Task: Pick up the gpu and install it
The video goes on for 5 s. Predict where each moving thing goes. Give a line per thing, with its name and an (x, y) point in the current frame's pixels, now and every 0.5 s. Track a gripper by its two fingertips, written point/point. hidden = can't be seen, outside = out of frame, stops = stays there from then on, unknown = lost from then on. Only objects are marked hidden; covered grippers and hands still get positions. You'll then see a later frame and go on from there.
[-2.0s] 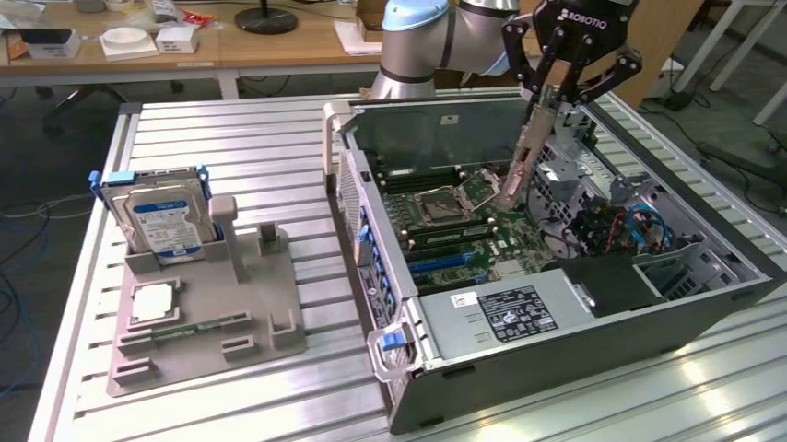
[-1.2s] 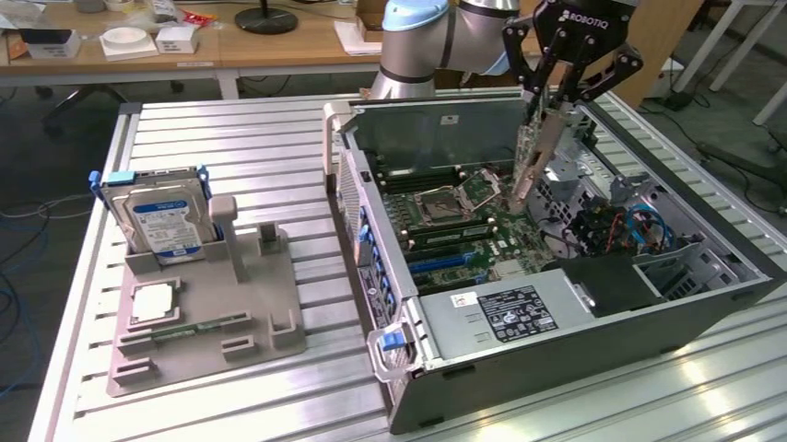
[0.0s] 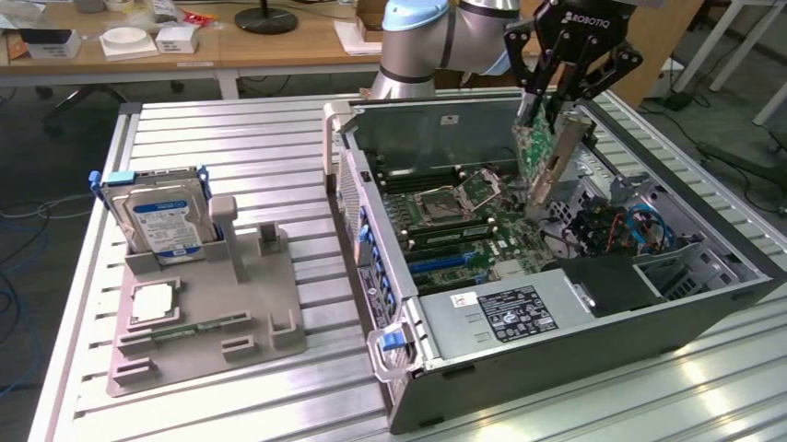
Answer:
green graphics card with metal bracket: (544, 151) (545, 152) (545, 152) (541, 151) (538, 149) (535, 148) (532, 147) (529, 146) (527, 144) stops

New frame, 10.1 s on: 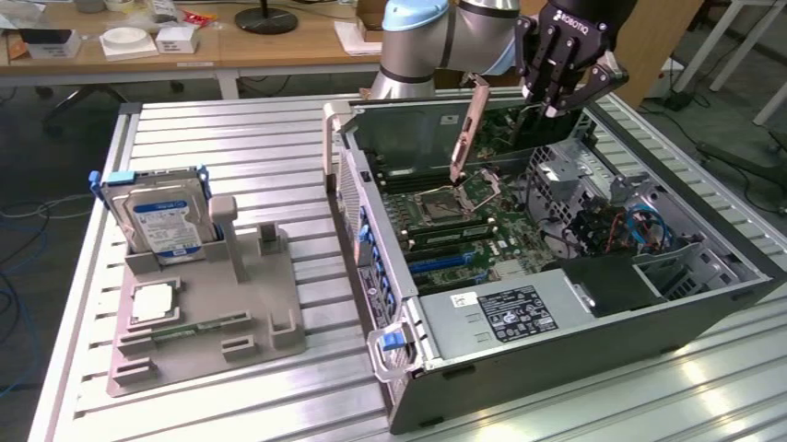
green graphics card with metal bracket: (515, 129) (515, 129) (515, 129) (515, 130) (515, 131) (513, 133) (511, 136) (508, 140) (506, 144) (504, 148) (500, 152)
gripper: (526, 126)/(535, 134) (526, 126)/(535, 134) (526, 126)/(535, 134) (526, 126)/(535, 134) (526, 126)/(535, 135) (527, 127)/(535, 136) (525, 132)/(533, 140) (520, 137)/(528, 145) (518, 142)/(525, 151) (516, 147)/(523, 156) (513, 153)/(521, 162)

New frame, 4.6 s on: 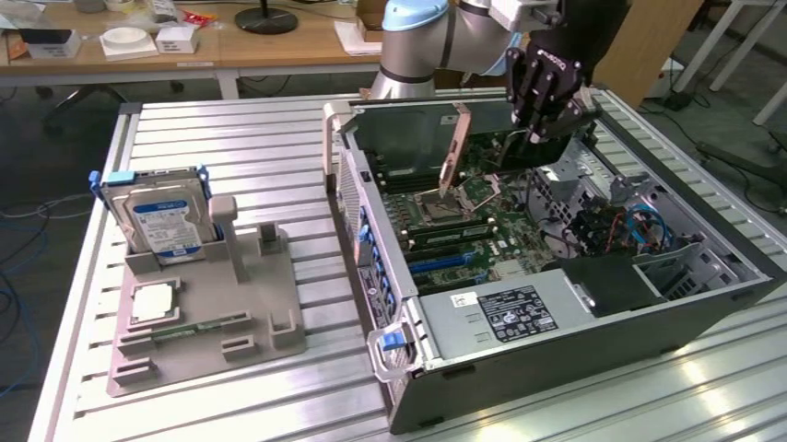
green graphics card with metal bracket: (503, 149) (499, 153) (494, 157) (488, 162) (486, 166) (484, 170) (480, 173) (477, 176) (473, 181) (469, 186) (468, 190)
gripper: (515, 148)/(523, 157) (513, 154)/(520, 163) (510, 158)/(516, 167) (502, 160)/(508, 169) (500, 164)/(507, 173) (499, 168)/(505, 176) (495, 169)/(501, 178) (491, 173)/(497, 182) (489, 179)/(495, 188) (482, 183)/(488, 192) (481, 186)/(487, 195)

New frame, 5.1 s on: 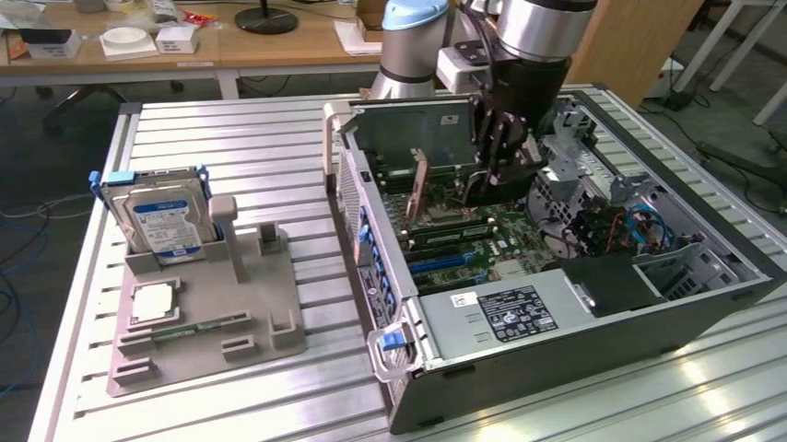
green graphics card with metal bracket: (467, 190) (466, 195) (463, 200) (462, 204) (462, 207) (459, 212) (457, 217) (454, 222) (451, 227) (449, 230) (446, 234)
gripper: (480, 187)/(486, 196) (479, 192)/(484, 201) (474, 198)/(479, 207) (474, 200)/(478, 209) (475, 205)/(480, 214) (472, 210)/(476, 219) (470, 215)/(475, 225) (468, 221)/(472, 231) (461, 226)/(465, 236) (457, 231)/(462, 240) (455, 234)/(460, 243)

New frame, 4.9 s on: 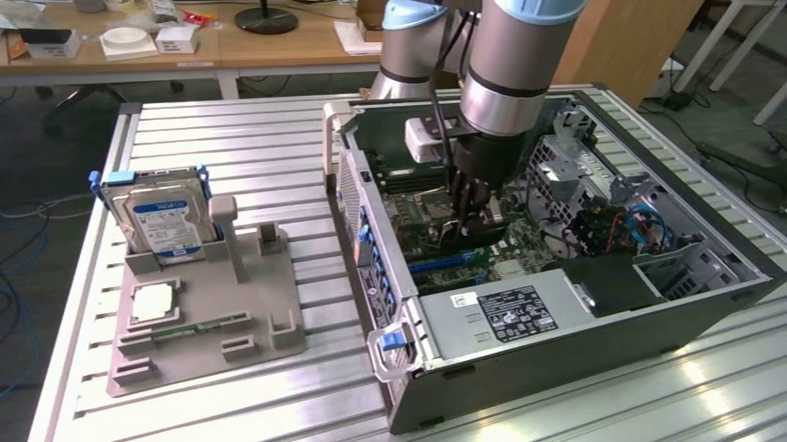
green graphics card with metal bracket: (446, 233) (445, 237) (443, 240) (442, 242) (441, 244) stops
gripper: (455, 233)/(460, 243) (453, 236)/(457, 246) (450, 239)/(454, 248) (449, 240)/(453, 249) (448, 242)/(452, 251) stops

